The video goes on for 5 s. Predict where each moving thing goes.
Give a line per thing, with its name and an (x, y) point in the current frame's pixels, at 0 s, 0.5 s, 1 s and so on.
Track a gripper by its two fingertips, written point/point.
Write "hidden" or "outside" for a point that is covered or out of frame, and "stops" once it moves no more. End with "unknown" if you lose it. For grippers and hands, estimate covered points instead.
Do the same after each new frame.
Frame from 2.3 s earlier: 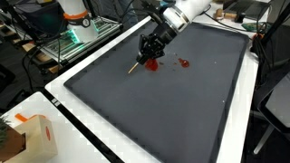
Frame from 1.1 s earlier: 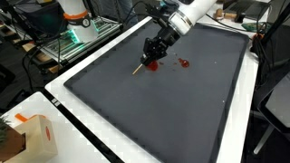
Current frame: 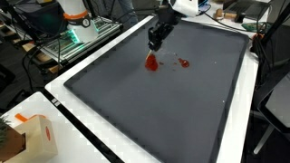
wooden stick: (150, 53) (150, 46) (150, 38) (150, 31) (152, 33) (155, 35) (158, 39) (159, 40) (161, 43) stops
gripper: (151, 49)/(153, 49) (151, 35)/(152, 34) (150, 28)/(151, 26) (149, 27)/(151, 25) (151, 28)/(152, 26) (155, 34)/(156, 32) (159, 36)/(159, 34) (159, 38)/(159, 36) (161, 41)/(161, 39) stops

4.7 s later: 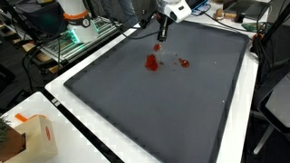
wooden stick: (161, 43) (161, 40) (157, 39) (158, 41) (157, 43) (157, 43) (160, 38) (163, 34) (167, 28) stops
gripper: (161, 41)/(161, 40) (162, 38)/(162, 36) (157, 37)/(157, 35) (158, 39)/(159, 37) (157, 41)/(157, 40) (157, 42)/(157, 40) (159, 40)/(159, 38) (163, 32)/(163, 30) (168, 24)/(168, 22) (168, 24)/(168, 21) (167, 27)/(167, 25)

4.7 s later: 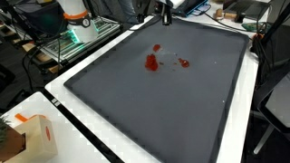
wooden stick: (166, 26) (166, 29) (165, 31) (164, 32) (164, 32) (163, 34) (164, 35) (164, 36) (162, 34) (164, 33) (161, 38)
gripper: (167, 25)/(167, 23) (167, 28)/(167, 26) (166, 31)/(166, 29) (166, 31)/(166, 29) (166, 30)/(166, 27) (166, 31)/(166, 28) (166, 32)/(167, 30) (166, 32)/(167, 30) (165, 32)/(166, 30) (165, 32)/(166, 31) (161, 35)/(162, 34)

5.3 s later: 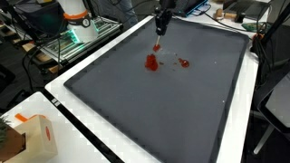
wooden stick: (159, 39) (153, 40) (150, 44) (146, 47) (143, 50) (143, 52) (144, 53) (145, 53) (148, 51) (151, 48) (156, 42)
gripper: (159, 35)/(160, 34) (155, 35)/(156, 35) (152, 38)/(153, 39) (148, 43)/(150, 44) (146, 46)/(147, 47) (146, 49)/(147, 49) (147, 49)/(148, 50) (148, 49)/(149, 50) (149, 48)/(150, 49) (153, 45)/(155, 45) (159, 38)/(160, 38)

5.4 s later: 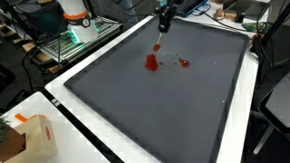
wooden stick: (160, 37) (161, 29) (162, 25) (162, 25) (163, 32) (162, 48) (160, 55) (157, 58) (156, 59) (156, 60) (155, 62)
gripper: (161, 32)/(163, 32) (162, 24)/(163, 23) (163, 20)/(163, 18) (163, 20)/(163, 18) (164, 27)/(165, 26) (162, 45)/(163, 43) (159, 51)/(161, 50) (155, 54)/(157, 53) (153, 53)/(155, 51) (154, 57)/(156, 55) (154, 62)/(155, 60)

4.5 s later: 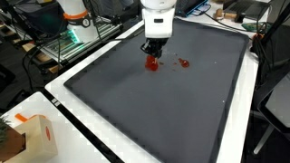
wooden stick: (156, 59) (155, 62) (155, 63) (155, 62) (156, 56) (158, 46) (159, 36) (160, 32) (159, 29) (159, 25) (158, 21)
gripper: (154, 56)/(156, 55) (154, 61)/(156, 60) (153, 62)/(155, 60) (153, 61)/(155, 59) (156, 56)/(158, 55) (158, 44)/(160, 42) (157, 31)/(160, 29) (156, 23)/(158, 21) (156, 21)/(159, 19) (157, 20)/(159, 18) (153, 17)/(154, 14)

